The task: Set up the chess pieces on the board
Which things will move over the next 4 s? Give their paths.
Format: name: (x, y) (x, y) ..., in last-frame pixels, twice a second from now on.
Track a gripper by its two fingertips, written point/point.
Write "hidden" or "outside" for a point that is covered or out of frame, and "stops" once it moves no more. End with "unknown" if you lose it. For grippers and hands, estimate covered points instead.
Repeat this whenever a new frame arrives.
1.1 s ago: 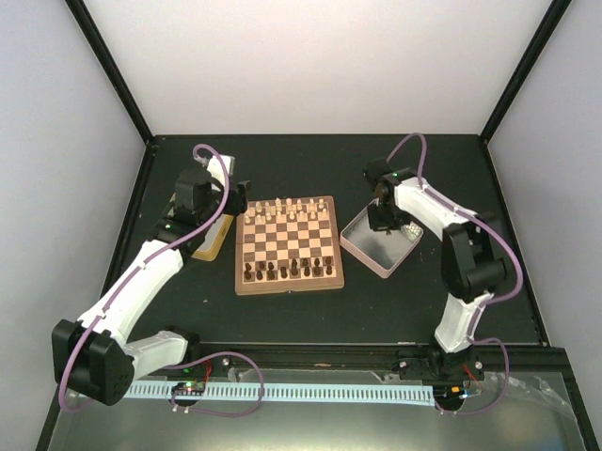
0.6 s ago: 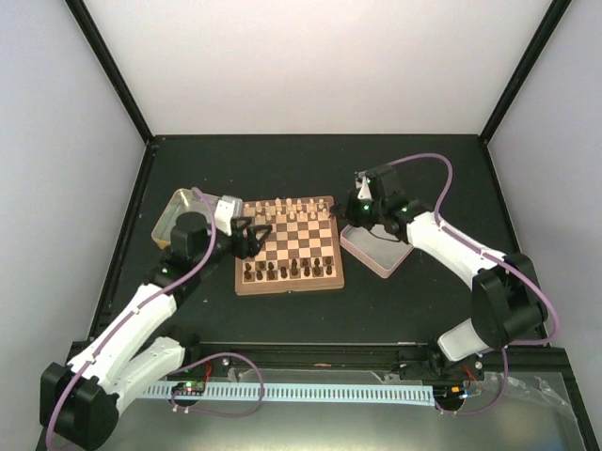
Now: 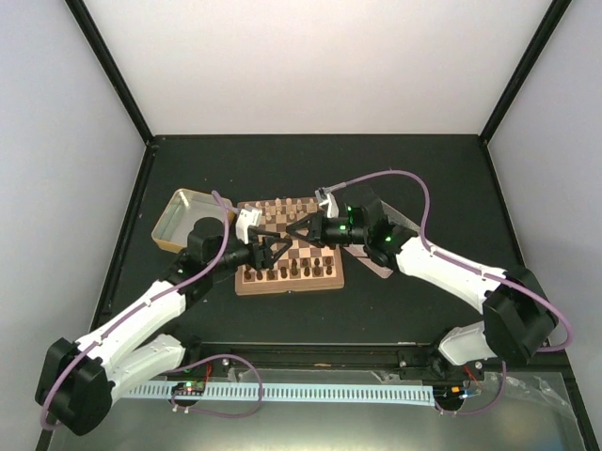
dark chess pawn: (286, 231) (286, 236) (283, 245) (283, 247) (280, 241) hidden hidden hidden (281, 263)
left gripper: (280, 235)/(292, 242) (287, 238)/(291, 244) (285, 245)/(289, 252) (279, 243)/(289, 258) (212, 230)/(238, 237) (188, 237)/(218, 238) (182, 239)/(214, 239) (183, 239)/(215, 239) (186, 241)/(220, 240)
right gripper: (287, 227)/(287, 231) (286, 233)/(286, 236) (283, 242)/(284, 246) (284, 243)/(285, 247) (279, 241)/(281, 245) (276, 261)/(282, 259) (276, 268)/(283, 264) (277, 264)/(285, 261) (281, 256)/(290, 253)

